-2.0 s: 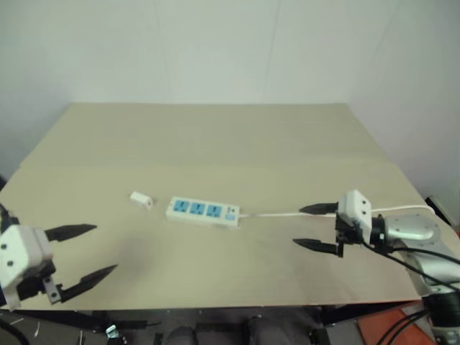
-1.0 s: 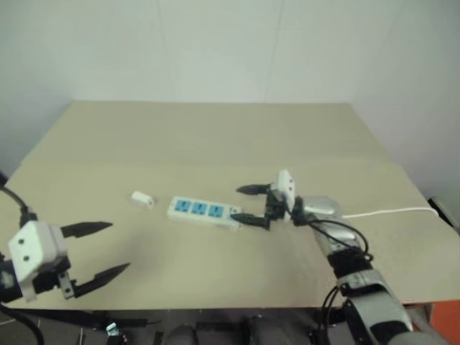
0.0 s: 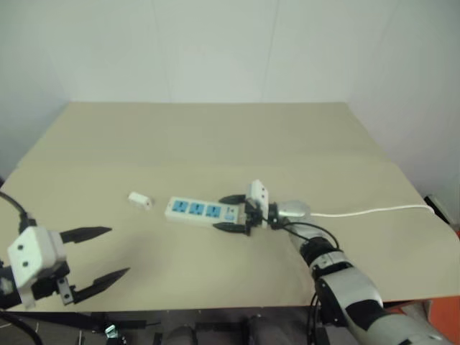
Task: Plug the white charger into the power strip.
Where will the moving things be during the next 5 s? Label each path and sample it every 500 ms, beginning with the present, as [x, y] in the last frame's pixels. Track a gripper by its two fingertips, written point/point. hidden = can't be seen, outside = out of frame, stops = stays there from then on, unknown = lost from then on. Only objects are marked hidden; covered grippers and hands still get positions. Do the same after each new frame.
white power strip with blue sockets: [203, 212] [201, 213] [199, 213] [199, 216] [216, 226] [221, 230] stops
left gripper: [112, 229]/[130, 268] [112, 227]/[130, 267] [113, 226]/[131, 265] [112, 224]/[130, 263] [116, 220]/[132, 259] [118, 205]/[128, 245] [119, 169]/[118, 204] [128, 179]/[121, 206] [138, 190]/[123, 208] [143, 197]/[130, 212] [144, 202]/[134, 218]
right gripper: [218, 201]/[212, 225] [219, 203]/[212, 227] [220, 205]/[211, 229] [220, 206]/[213, 230] [238, 213]/[232, 239] [242, 217]/[237, 244] stops

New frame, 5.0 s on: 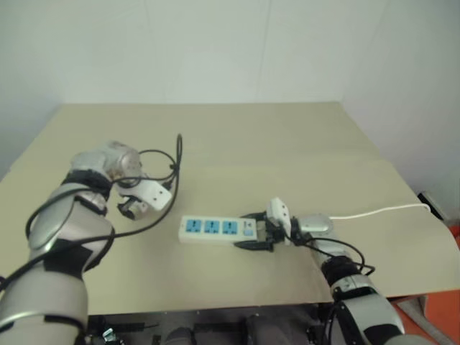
white charger: [137, 206] [148, 192] [167, 175] [211, 171] [226, 197] [225, 209] [224, 220] [225, 225] [227, 226] stops
left gripper: [144, 202]/[134, 218] [155, 189]/[148, 203] [175, 170]/[172, 184] [218, 163]/[222, 176] [233, 189]/[238, 203] [231, 200]/[236, 213] [230, 211]/[235, 224] [230, 215]/[235, 228] [232, 216]/[237, 229] stops

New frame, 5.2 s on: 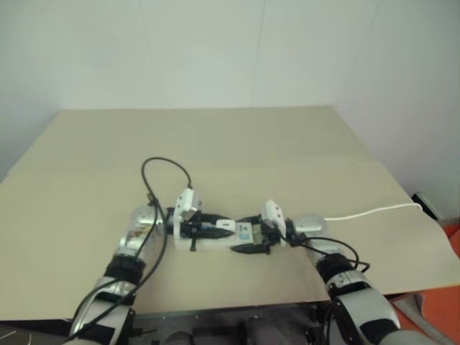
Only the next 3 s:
white power strip with blue sockets: [214, 236] [214, 236] [214, 236] [215, 236] [218, 236] [222, 235] [224, 235]
white charger: [226, 229] [225, 230] [225, 230] [226, 231] [230, 231] [234, 231] [236, 231]
left gripper: [231, 220]/[236, 233] [230, 220]/[234, 240] [228, 220]/[231, 248] [219, 221]/[221, 255] [185, 220]/[188, 256] [151, 219]/[155, 257] [122, 221]/[129, 261]
right gripper: [235, 221]/[230, 249] [235, 221]/[230, 249] [235, 221]/[230, 249] [238, 221]/[233, 248] [259, 217]/[255, 245] [280, 214]/[277, 242] [298, 211]/[295, 239]

